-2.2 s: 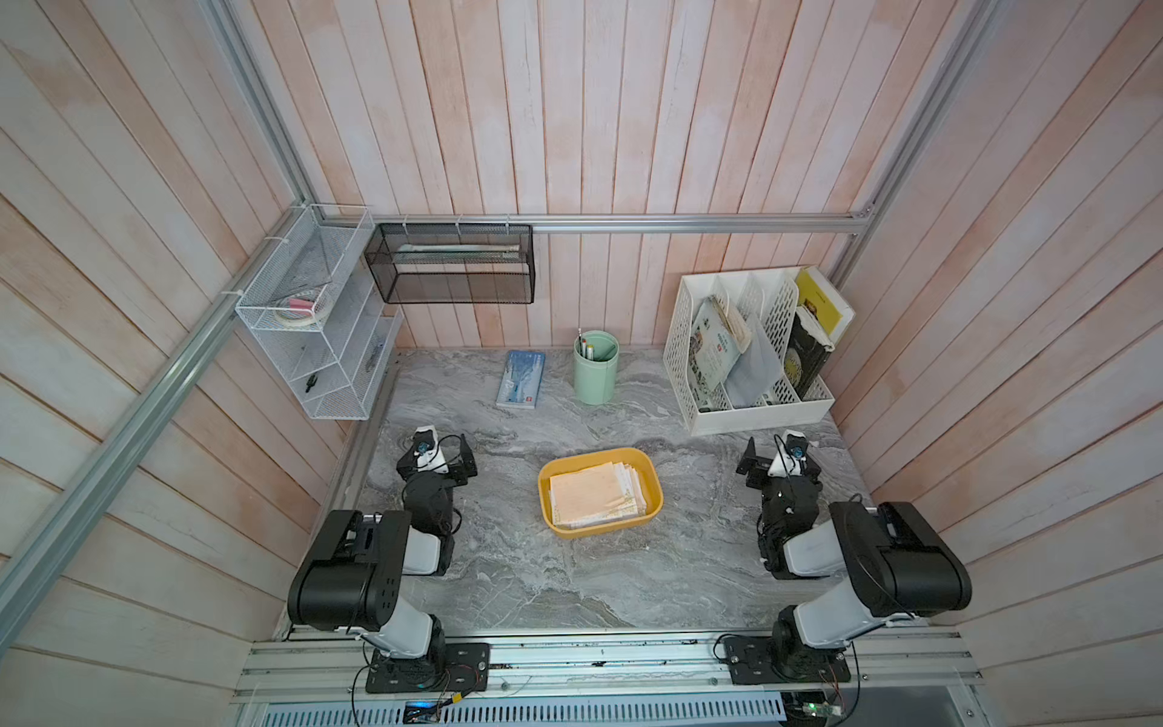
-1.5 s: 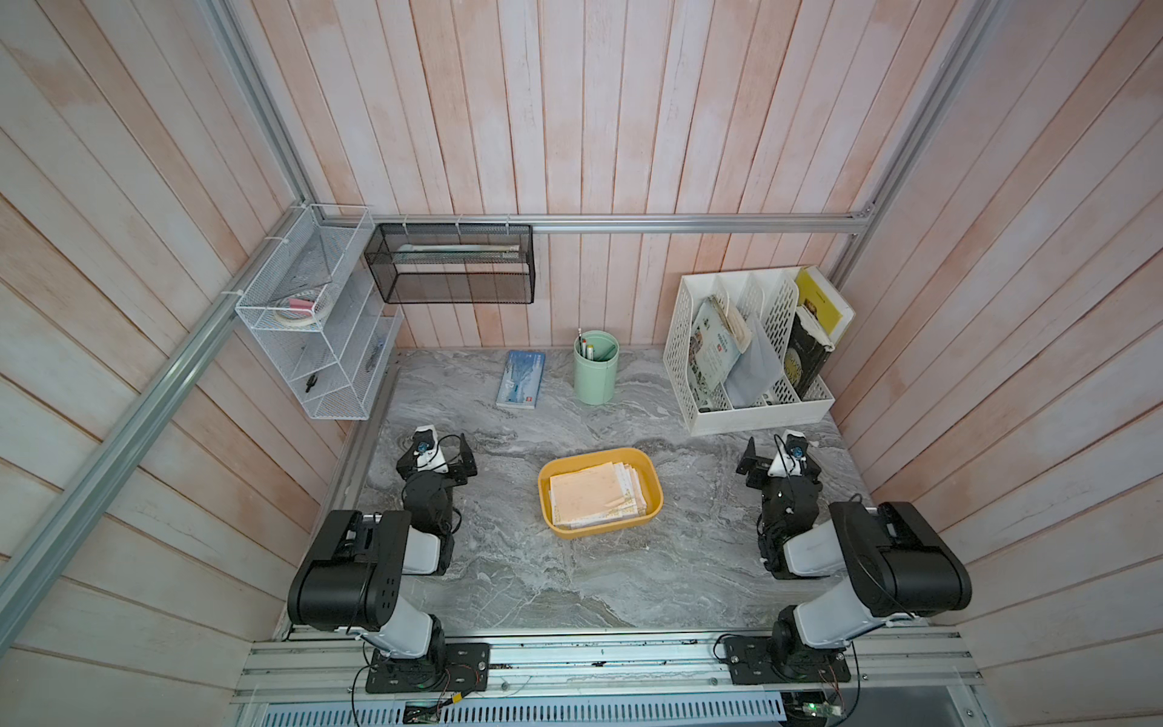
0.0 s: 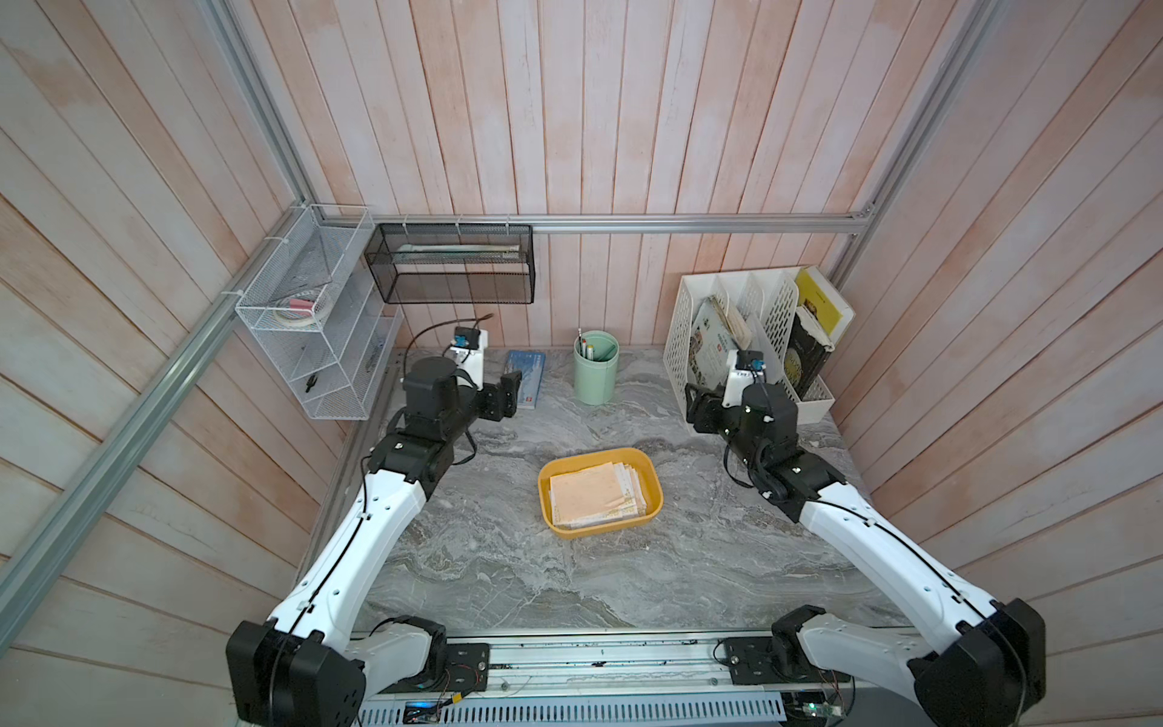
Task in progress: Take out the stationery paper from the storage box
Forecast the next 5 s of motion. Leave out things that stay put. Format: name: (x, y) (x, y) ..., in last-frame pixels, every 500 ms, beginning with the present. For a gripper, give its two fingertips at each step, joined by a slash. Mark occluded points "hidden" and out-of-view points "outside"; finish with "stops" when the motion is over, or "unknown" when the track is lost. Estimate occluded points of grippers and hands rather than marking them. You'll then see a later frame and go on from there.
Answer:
yellow storage box: (600, 493) (600, 493) (600, 493) (600, 493) (602, 493) (592, 481) (583, 476) (580, 475) (581, 465) stops
white paper with yellow motif: (596, 496) (596, 496) (596, 496) (596, 496) (596, 496) (588, 492) (580, 491) (578, 488) (580, 476) stops
robot's left gripper: (479, 368)/(518, 375) (531, 432)/(561, 448) (549, 446)/(574, 463) (557, 444)/(580, 460) (558, 444)/(581, 459) (556, 444)/(579, 459) (563, 430)/(586, 447) stops
robot's right gripper: (690, 384)/(719, 386) (641, 452)/(669, 451) (633, 483)/(662, 485) (645, 503)/(675, 508) (643, 504)/(660, 507) (658, 481)/(661, 481) (628, 445)/(631, 443) (614, 443)/(616, 442) (614, 429)/(627, 420) (631, 401)/(657, 401) (606, 452)/(630, 454)

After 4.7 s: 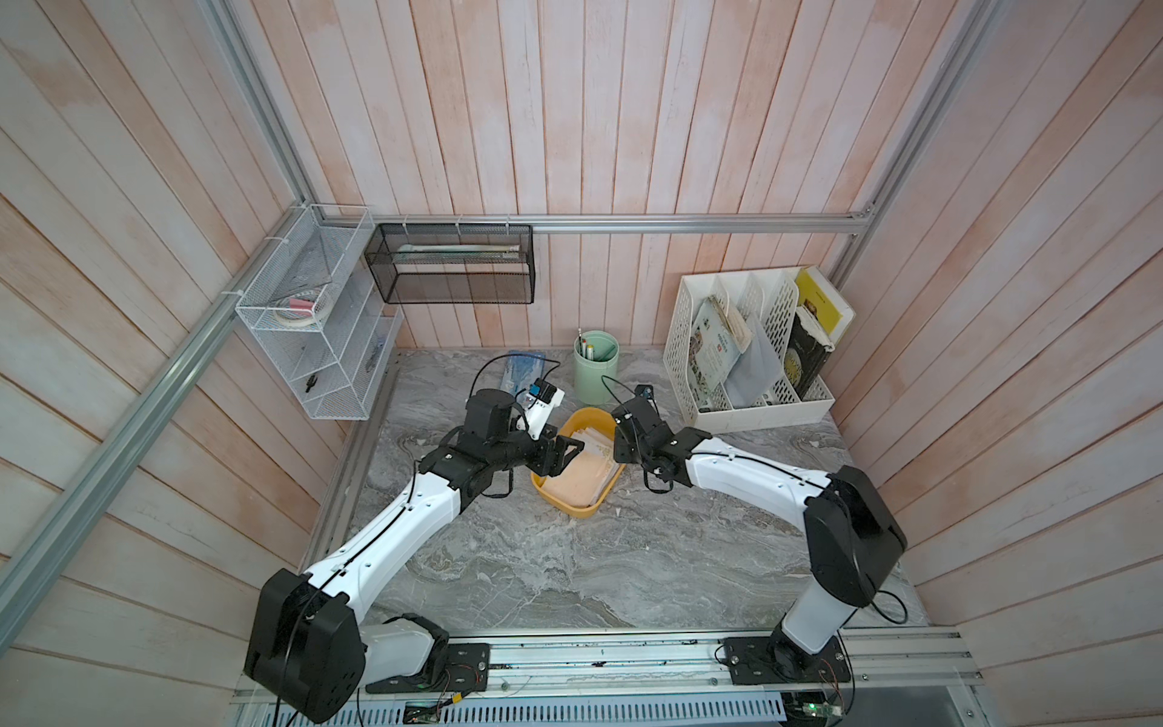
yellow storage box: (580, 463) (577, 462) (590, 469) (613, 472) (628, 469) stops
tan paper sheet: (580, 473) (577, 474) (588, 484) (610, 488) (624, 484) stops
white paper with yellow motif: (580, 473) (577, 473) (588, 480) (609, 483) (622, 479) stops
robot's right gripper: (620, 437)/(644, 438) (606, 455)/(628, 457) (618, 468)/(621, 469) (655, 463)/(658, 463) (660, 455)/(672, 454) (632, 437)/(646, 435) (631, 459)/(645, 456) (635, 462)/(647, 460) (639, 460)/(640, 460) (650, 454)/(651, 454) (654, 433)/(654, 433)

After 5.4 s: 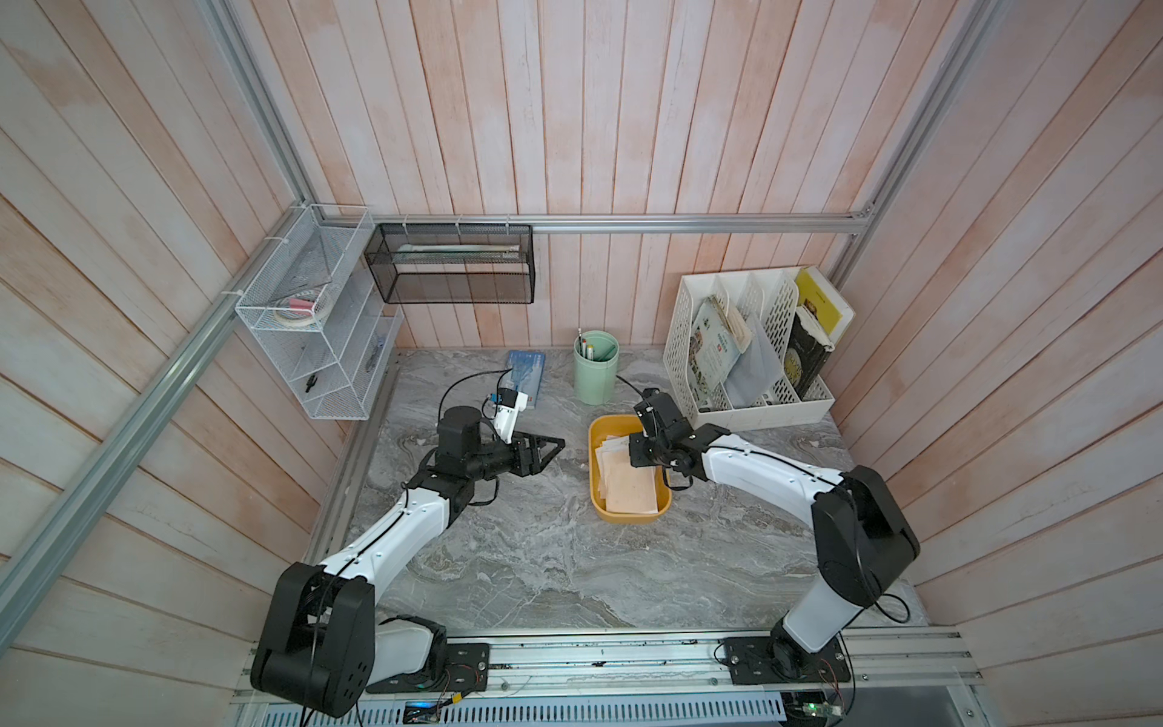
tan paper sheet: (629, 482) (619, 488) (628, 480) (634, 465) (627, 434) (607, 434) (590, 436) (559, 430) (522, 371) (507, 429) (512, 465)
robot's left gripper: (546, 440)/(564, 444) (547, 440)/(564, 443) (548, 442)/(565, 446) (555, 442)/(568, 445) (560, 442)/(560, 447) (573, 436)/(572, 442) (579, 435)/(577, 439) (561, 434)/(561, 434) (516, 389)/(516, 389) (502, 426)/(502, 426) (510, 465)/(510, 465)
robot's right gripper: (641, 446)/(641, 446) (627, 459)/(632, 459) (635, 445)/(635, 445) (638, 424)/(639, 424) (641, 396)/(641, 396) (623, 392)/(624, 392) (604, 392)/(605, 392) (607, 395)/(613, 394) (620, 400)/(631, 400) (637, 415)/(652, 415) (635, 439)/(650, 439)

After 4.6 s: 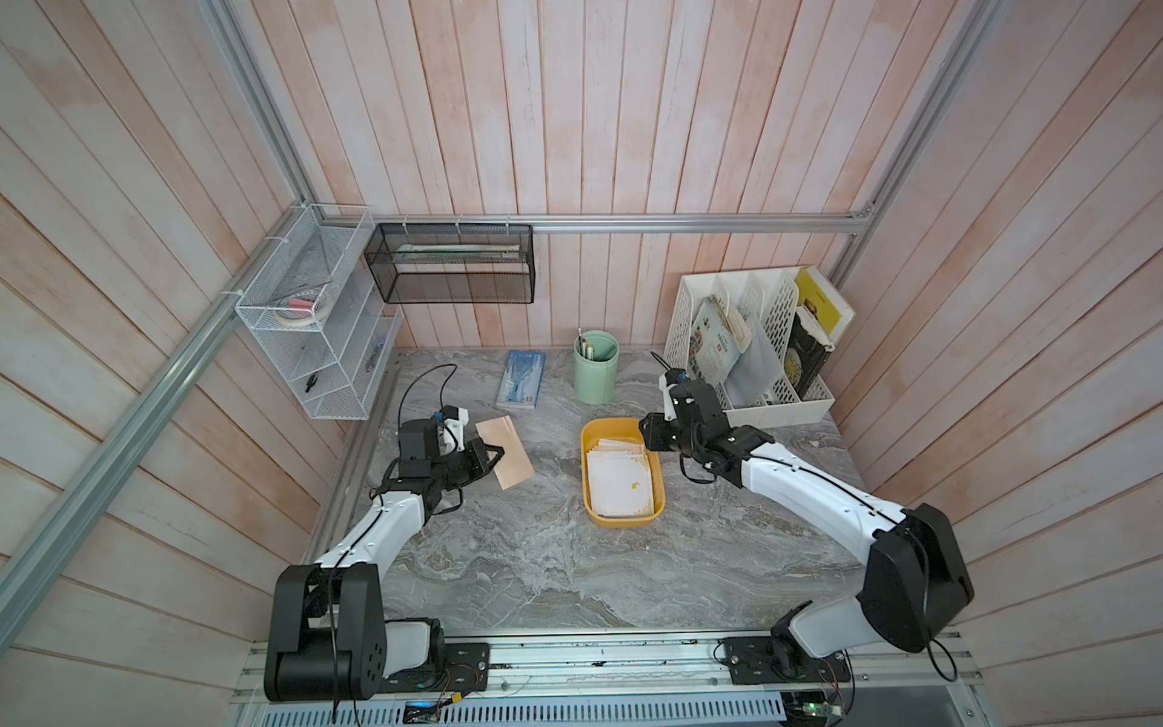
tan paper sheet: (505, 453) (516, 469) (540, 474) stops
robot's left gripper: (503, 451)/(503, 451) (510, 469)/(511, 469) (497, 475)/(516, 463) stops
robot's right gripper: (640, 424)/(655, 424) (633, 439)/(648, 438) (632, 457)/(647, 456) (625, 460)/(644, 457) (628, 466)/(656, 460) (623, 466)/(649, 464) (641, 465)/(641, 465) (650, 442)/(650, 442) (640, 452)/(655, 451) (641, 462)/(652, 460) (647, 465)/(647, 465)

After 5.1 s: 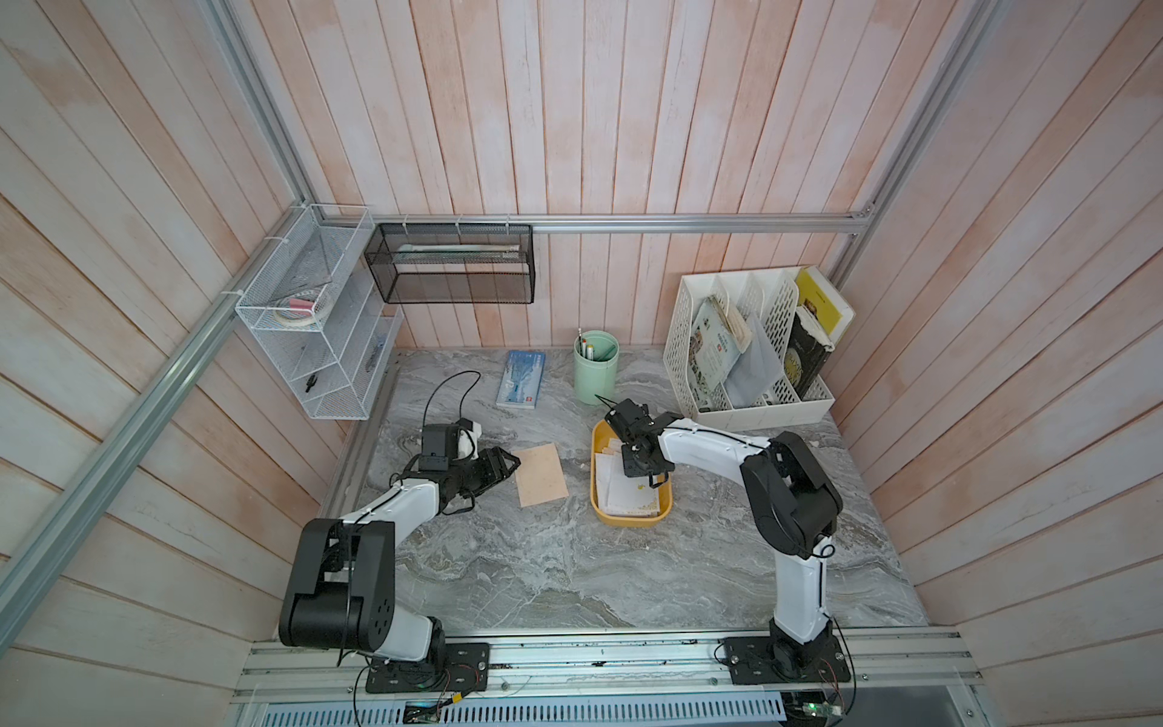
white paper with yellow motif: (631, 478) (629, 447) (595, 441) (574, 444) (573, 446) (567, 450) (559, 453) stops
robot's left gripper: (501, 474)/(520, 463) (520, 451)/(532, 442) (547, 445)/(547, 438) (557, 440)/(559, 435) (545, 445)/(555, 440) (549, 450)/(557, 446) (551, 446)/(551, 446) stops
robot's right gripper: (647, 464)/(647, 464) (645, 425)/(645, 425) (603, 412)/(603, 412) (579, 415)/(580, 415) (583, 417)/(583, 417) (573, 420)/(573, 420) (571, 432)/(590, 426) (610, 405)/(618, 409) (582, 404)/(580, 404) (571, 415)/(572, 414) (567, 423)/(568, 423)

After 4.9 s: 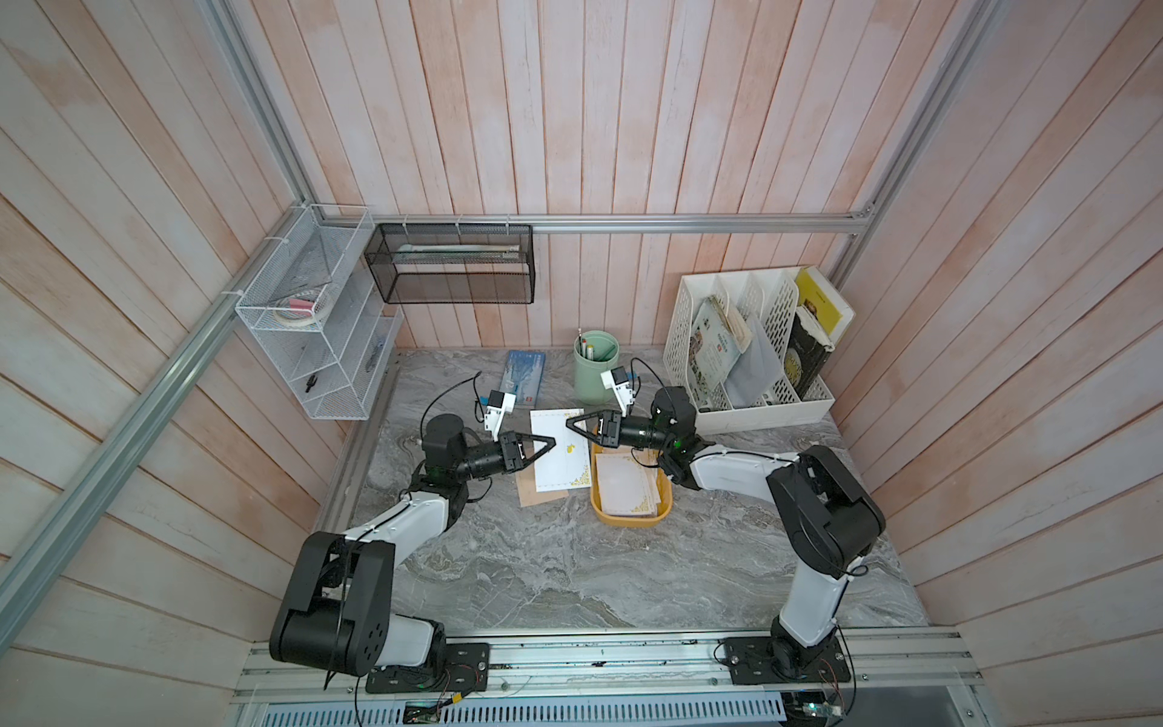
white paper with yellow motif: (561, 449) (531, 457) (524, 472) (523, 481) stops
white paper with pale border: (622, 483) (622, 483) (622, 483) (622, 483) (622, 483) (622, 483) (624, 478) (624, 457) stops
robot's left gripper: (554, 443)/(554, 443) (526, 446)/(526, 446) (520, 465)/(520, 465) (501, 471)/(517, 459) (482, 476)/(501, 464) (480, 476)/(500, 464) (480, 476)/(500, 464) (499, 461)/(515, 450) (545, 451)/(553, 443) (581, 452)/(589, 444) (596, 451)/(604, 443)
robot's right gripper: (567, 423)/(569, 423) (579, 412)/(590, 412) (613, 426)/(633, 424) (623, 443)/(645, 439) (620, 455)/(640, 451) (625, 461)/(641, 458) (630, 458)/(633, 457) (633, 426)/(633, 426) stops

